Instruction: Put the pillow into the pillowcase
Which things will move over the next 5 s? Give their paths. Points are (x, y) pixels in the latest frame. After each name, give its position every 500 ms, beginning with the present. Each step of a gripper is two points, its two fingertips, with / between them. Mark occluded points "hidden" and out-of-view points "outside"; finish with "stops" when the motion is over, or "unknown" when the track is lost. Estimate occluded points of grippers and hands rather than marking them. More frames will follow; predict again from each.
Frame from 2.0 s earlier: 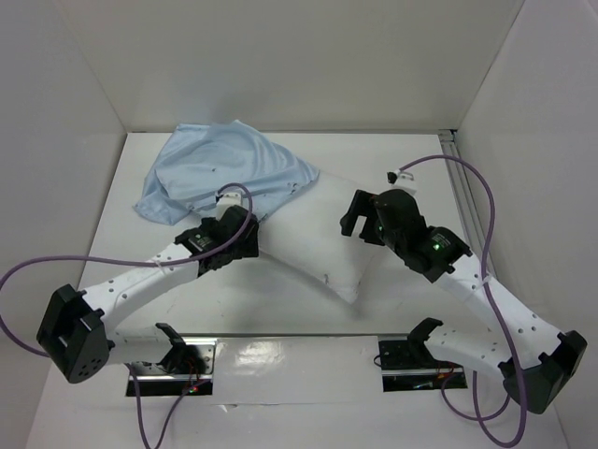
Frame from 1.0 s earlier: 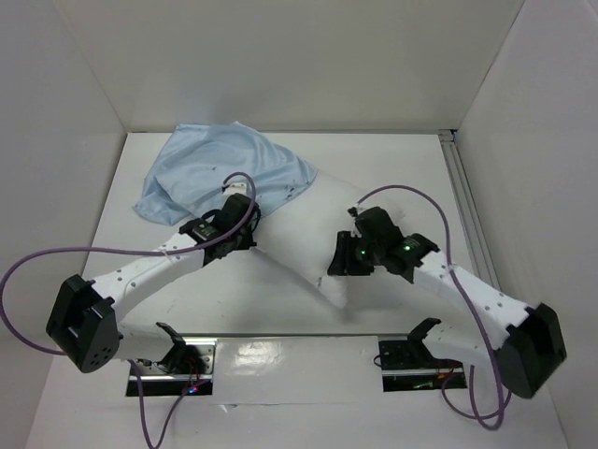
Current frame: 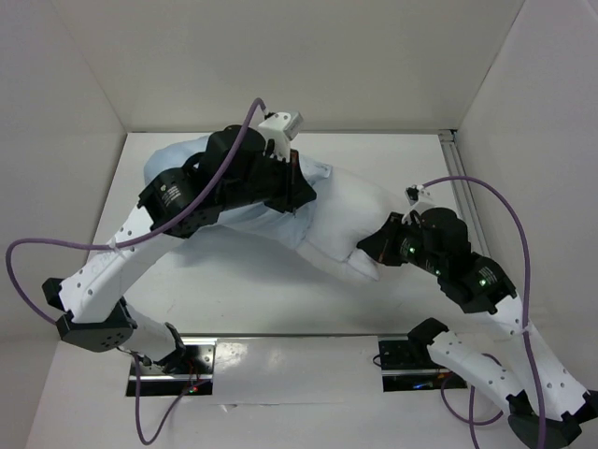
white pillow: (292, 211) (292, 200) (303, 180) (293, 199) (292, 187) (289, 189) (298, 215) (326, 233) (323, 223) (321, 222) (313, 213)
light blue pillowcase: (239, 187) (256, 165) (244, 158) (230, 175) (227, 174) (223, 178) (224, 197) (251, 215) (261, 194) (261, 192) (263, 187)
robot's left gripper: (316, 193)/(316, 193) (313, 167)/(339, 171) (289, 135)/(323, 144) (260, 242)/(288, 252) (277, 218)/(277, 218) (277, 200)/(277, 200) (291, 159)/(291, 159) (284, 175)/(311, 183) (288, 213)/(317, 224) (298, 211)/(314, 218) (334, 205)/(334, 205)
robot's right gripper: (359, 243)/(360, 243) (335, 248)/(338, 250) (383, 162)/(407, 181) (319, 208)/(352, 197) (338, 236)/(371, 224) (345, 214)/(345, 214) (357, 192)/(357, 192) (401, 181)/(428, 198) (404, 207)/(433, 224) (381, 249)/(407, 265) (378, 239)/(378, 239)

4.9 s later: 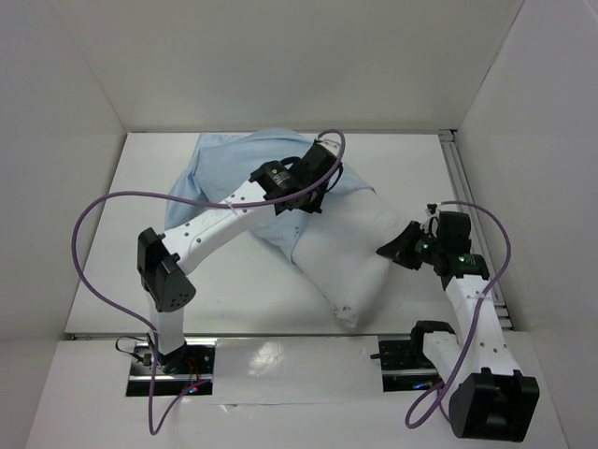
white pillow: (314, 219) (303, 209) (285, 222) (283, 223) (282, 222) (279, 225) (292, 240) (289, 227) (285, 215) stops
light blue pillowcase: (258, 189) (257, 193) (230, 211) (228, 210) (226, 208) (232, 215) (229, 229) (243, 194) (271, 174) (266, 171) (265, 169)
robot's left gripper: (312, 203)/(312, 203) (358, 218)/(358, 218) (298, 232)/(323, 243) (274, 277)/(300, 285) (282, 268)/(292, 270) (330, 267)/(330, 267) (351, 213)/(351, 213) (320, 166)/(338, 166) (280, 145)/(308, 153) (251, 201)/(278, 215) (245, 199)/(257, 203)
robot's right gripper: (378, 250)/(380, 252) (364, 216)/(364, 217) (355, 229)/(356, 230) (354, 228)/(354, 228) (354, 228)/(354, 228) (354, 220)/(354, 221) (359, 222)/(360, 223) (351, 262)/(361, 272) (404, 185)/(424, 206) (363, 243)/(384, 254) (364, 228)/(391, 238)

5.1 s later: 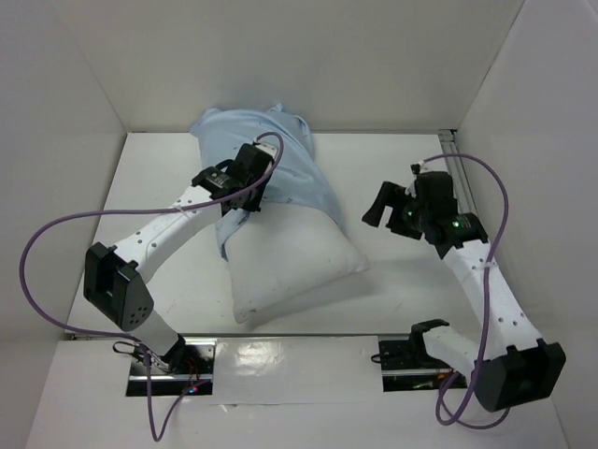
white pillow: (280, 217) (280, 217) (280, 218) (269, 200) (246, 198) (257, 213) (256, 210) (256, 210) (253, 206) (261, 210) (265, 211)
light blue pillowcase: (264, 168) (264, 168) (264, 168) (256, 163) (218, 186) (215, 210) (220, 205) (221, 204) (217, 202) (221, 205) (226, 204)
robot's left gripper: (248, 200)/(252, 201) (250, 201)/(250, 201) (243, 200)/(243, 200) (248, 210)/(248, 210) (315, 190)/(315, 190) (297, 225)/(318, 234) (285, 291)/(314, 299) (278, 291)/(301, 294) (293, 285)/(293, 285) (303, 277)/(303, 277) (312, 267)/(312, 267)
robot's right gripper: (363, 218)/(391, 227) (303, 230)/(337, 225) (286, 284)/(318, 281) (296, 255)/(298, 255) (312, 215)/(312, 215) (323, 216)/(323, 216) (326, 222)/(326, 222) (327, 221)/(327, 222) (325, 216)/(335, 224) (353, 212)/(370, 222) (344, 246)/(367, 251)

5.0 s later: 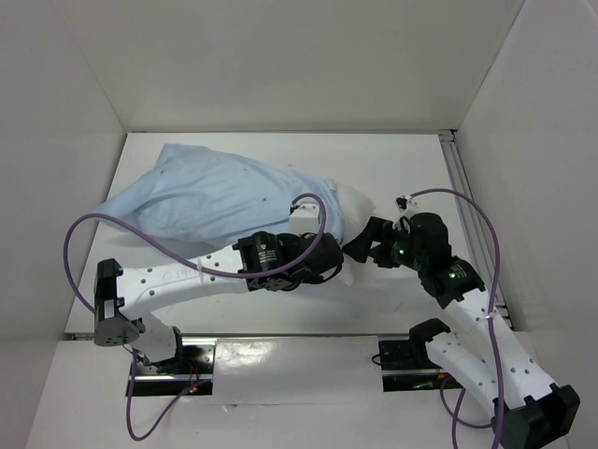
white pillow: (265, 211) (264, 210) (262, 204) (260, 196) (272, 207) (285, 224) (277, 215) (277, 212) (277, 212) (277, 212) (275, 207)
light blue pillowcase: (226, 204) (226, 202) (232, 198) (239, 193) (257, 197) (268, 206) (258, 194) (263, 189) stops
robot's left gripper: (312, 266)/(312, 266) (314, 263)/(314, 263) (323, 255)/(323, 255) (360, 249)/(360, 249) (383, 234)/(383, 234) (361, 178)/(385, 182) (313, 255)/(335, 266) (261, 277)/(288, 287) (263, 272)/(288, 281) (266, 265)/(290, 274) (282, 266)/(282, 266)
robot's right gripper: (343, 248)/(366, 252) (341, 247)/(362, 251) (340, 245)/(362, 249) (343, 236)/(343, 236) (346, 222)/(346, 222) (365, 240)/(365, 240) (388, 213)/(410, 232) (371, 243)/(396, 254) (346, 263)/(371, 266) (319, 272)/(344, 269) (315, 263)/(316, 263)

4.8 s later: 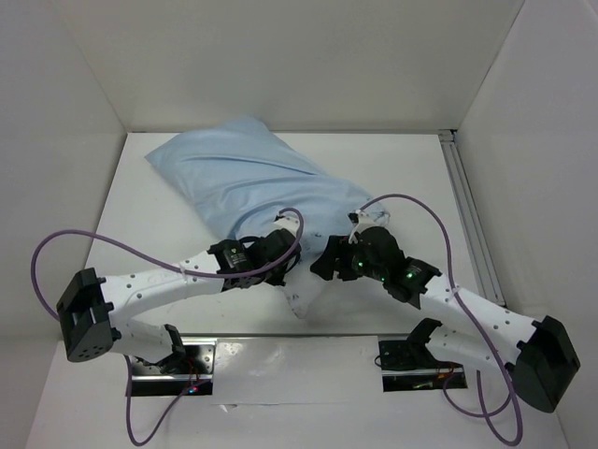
white pillow: (277, 212) (273, 201) (262, 187) (253, 190) (248, 200) stops
light blue pillowcase: (263, 189) (266, 189) (259, 186) (253, 191) (249, 201) stops
robot's left gripper: (279, 270)/(281, 271) (297, 268)/(297, 268) (342, 266)/(342, 266) (357, 260)/(357, 260) (337, 258)/(362, 273) (289, 273)/(315, 280) (301, 293)/(328, 296) (307, 283)/(339, 288) (320, 277)/(354, 287) (327, 257)/(356, 265) (328, 245)/(328, 245)
robot's right gripper: (311, 267)/(330, 266) (320, 254)/(320, 254) (326, 226)/(326, 226) (330, 223)/(330, 223) (332, 217)/(333, 217) (349, 226)/(370, 237) (368, 243)/(393, 256) (367, 250)/(370, 251) (375, 256)/(382, 261) (381, 265)/(391, 274) (355, 251)/(355, 252)

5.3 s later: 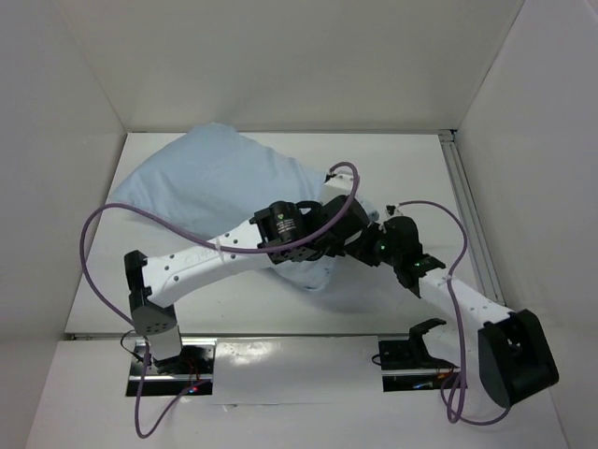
white pillow: (242, 200) (237, 199) (206, 262) (210, 271) (220, 271) (224, 252) (254, 191) stops
light blue pillowcase: (244, 201) (239, 201) (203, 265) (206, 275) (216, 274) (222, 254) (255, 193) stops
robot's left gripper: (336, 239)/(336, 239) (361, 230)/(361, 230) (356, 237)/(356, 237) (321, 219)/(349, 225) (220, 252)/(254, 249) (259, 235)/(282, 241) (299, 214)/(325, 218) (292, 231)/(319, 237) (274, 219)/(303, 222) (266, 223)/(294, 226) (263, 225)/(290, 228)
robot's right gripper: (343, 248)/(343, 248) (313, 215)/(313, 215) (298, 234)/(298, 234) (314, 239)/(324, 243) (307, 251)/(319, 254) (298, 263)/(307, 263) (299, 251)/(312, 251) (324, 271)/(335, 273) (304, 282)/(316, 285) (283, 267)/(294, 272) (299, 269)/(299, 269)

